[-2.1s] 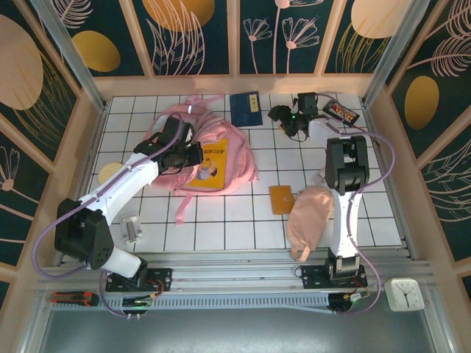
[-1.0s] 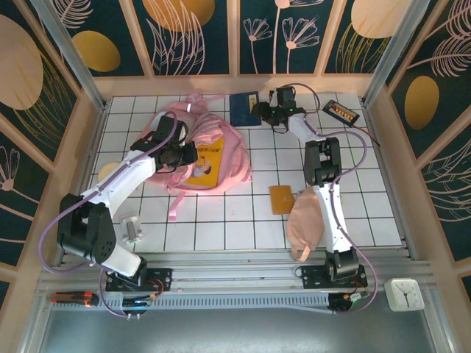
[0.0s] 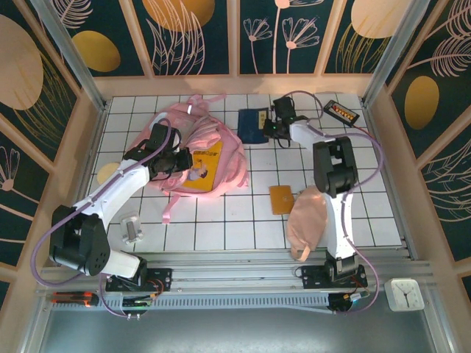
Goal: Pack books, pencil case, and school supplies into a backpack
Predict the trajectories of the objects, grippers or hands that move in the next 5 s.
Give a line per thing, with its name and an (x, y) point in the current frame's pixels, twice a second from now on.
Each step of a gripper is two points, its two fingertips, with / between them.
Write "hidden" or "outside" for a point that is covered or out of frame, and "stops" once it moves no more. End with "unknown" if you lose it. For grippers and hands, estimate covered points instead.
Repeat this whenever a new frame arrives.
pink backpack: (188, 150) (188, 150) (189, 146) (190, 143) (193, 143) (194, 143) (194, 144) (194, 145) (197, 145) stops
dark blue book: (253, 126) (266, 156) (272, 165) (272, 166) (267, 166) (264, 163) (264, 158) (265, 153) (249, 153) (234, 153) (222, 153)
yellow book: (202, 165) (202, 165) (204, 160) (205, 157) (207, 157) stops
robot's left gripper: (187, 159)/(187, 159) (187, 159)/(187, 158) (195, 156)/(196, 156) (200, 156)/(200, 156) (207, 156)/(208, 156) (207, 156)/(207, 156) (199, 154)/(200, 154) (198, 150)/(199, 150) stops
robot's right gripper: (268, 131)/(268, 131) (285, 163)/(285, 163) (277, 163)/(281, 165) (281, 164)/(292, 166) (278, 163)/(283, 164) (275, 165)/(275, 166) (284, 155)/(284, 155) (277, 141)/(277, 141) (235, 135)/(235, 135) (248, 157)/(262, 162) (238, 158)/(250, 161)

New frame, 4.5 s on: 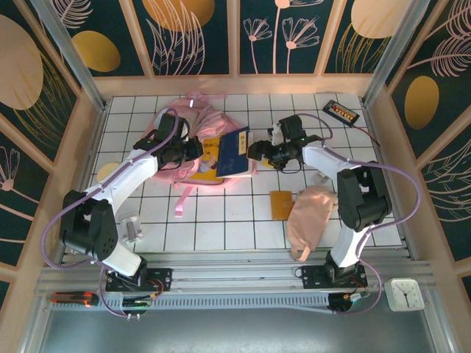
pink backpack: (199, 145) (200, 145) (201, 146) (203, 146) (204, 146) (203, 144) (203, 143) (204, 142) (204, 142) (206, 138) (207, 135)
dark blue book: (234, 153) (222, 153) (211, 152) (204, 152) hidden hidden hidden hidden hidden hidden hidden
robot's left gripper: (199, 148)/(200, 148) (199, 149)/(200, 148) (199, 148)/(200, 148) (202, 147)/(203, 146) (181, 153)/(203, 144) (160, 181)/(176, 164) (167, 185)/(175, 170) (175, 186)/(180, 173) (181, 179)/(181, 179) (185, 168)/(185, 168) (186, 160)/(186, 160)
robot's right gripper: (248, 157)/(262, 162) (238, 158)/(250, 161) (240, 155)/(240, 155) (210, 149)/(221, 154) (245, 163)/(260, 170) (232, 173)/(247, 180) (250, 150)/(260, 156) (233, 155)/(255, 158) (221, 161)/(240, 163) (209, 184)/(224, 183) (215, 177)/(226, 181)

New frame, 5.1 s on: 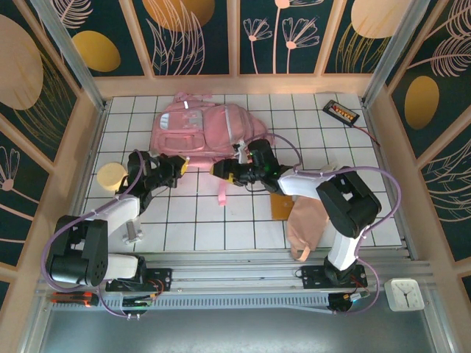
pink backpack: (208, 135) (208, 132) (208, 130) (208, 130) (208, 130) (208, 130) (206, 134) (205, 138) (210, 138) (220, 135) (220, 135)
robot's left gripper: (188, 159)/(188, 159) (188, 154)/(188, 153) (188, 148)/(188, 148) (189, 148)/(189, 148) (189, 148)/(189, 148) (190, 148)/(190, 148) (188, 152)/(188, 151) (182, 165)/(182, 165) (170, 142)/(172, 136) (174, 174)/(179, 159) (199, 174)/(201, 159)
robot's right gripper: (211, 172)/(220, 175) (207, 169)/(215, 173) (212, 159)/(219, 164) (212, 156)/(217, 160) (213, 157)/(216, 159) (215, 159)/(215, 159) (227, 166)/(228, 166) (263, 160)/(263, 160) (234, 183)/(234, 183) (208, 173)/(208, 173) (210, 177)/(210, 177)

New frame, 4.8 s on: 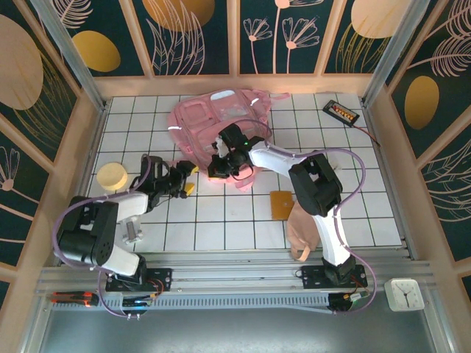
robot's left gripper: (194, 182)/(197, 166) (205, 175)/(207, 167) (208, 171)/(208, 171) (196, 173)/(196, 173) (179, 173)/(180, 173) (157, 145)/(167, 132) (182, 194)/(189, 180) (189, 179)/(194, 167) (193, 173)/(193, 173) (194, 171)/(194, 171) (181, 174)/(189, 164)
robot's right gripper: (210, 176)/(210, 176) (209, 178)/(209, 178) (213, 180)/(214, 180) (250, 165)/(250, 165) (256, 162)/(256, 162) (204, 181)/(204, 181) (207, 178)/(207, 178) (207, 181)/(207, 181) (222, 180)/(222, 180) (252, 173)/(252, 173) (255, 164)/(267, 166)

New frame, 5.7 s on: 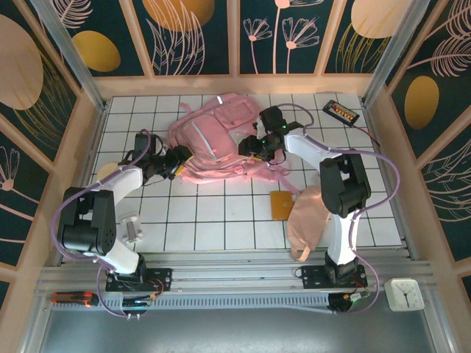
robot's left gripper: (183, 165)/(192, 154) (185, 167)/(193, 155) (185, 167)/(194, 155) (186, 167)/(194, 155) (186, 167)/(194, 155) (182, 163)/(192, 153) (189, 149)/(197, 139) (196, 151)/(202, 143) (201, 147)/(201, 147) (202, 139)/(202, 139) (209, 142)/(209, 142)
robot's right gripper: (240, 154)/(252, 156) (247, 158)/(258, 156) (245, 160)/(255, 159) (246, 166)/(254, 164) (248, 166)/(251, 165) (250, 166)/(250, 166) (249, 164)/(250, 164) (249, 164)/(249, 164) (251, 164)/(251, 164) (231, 174)/(232, 174) (220, 172)/(220, 172)

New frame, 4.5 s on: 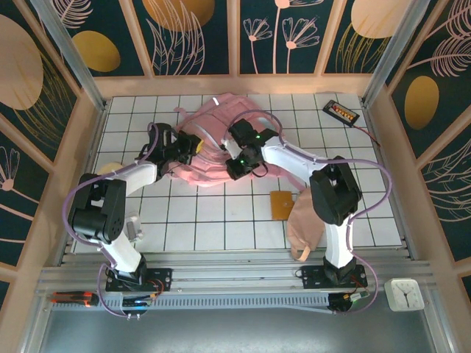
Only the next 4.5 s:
pink backpack: (226, 140) (229, 141) (231, 142) (234, 143) (236, 143) (239, 145) (243, 150) (240, 150) (238, 150) (236, 149)
robot's left gripper: (202, 139)/(202, 139) (209, 142)/(209, 142) (190, 139)/(200, 126) (197, 151)/(209, 143) (204, 144)/(211, 139) (209, 147)/(209, 147) (218, 143)/(218, 143) (218, 147)/(218, 146) (214, 146)/(214, 146) (210, 146)/(210, 146)
robot's right gripper: (231, 174)/(231, 174) (221, 172)/(221, 172) (249, 168)/(249, 168) (249, 169)/(249, 169) (249, 168)/(249, 168) (248, 169)/(248, 169) (215, 167)/(215, 167) (239, 168)/(239, 168) (259, 155)/(270, 159) (266, 157)/(276, 159)

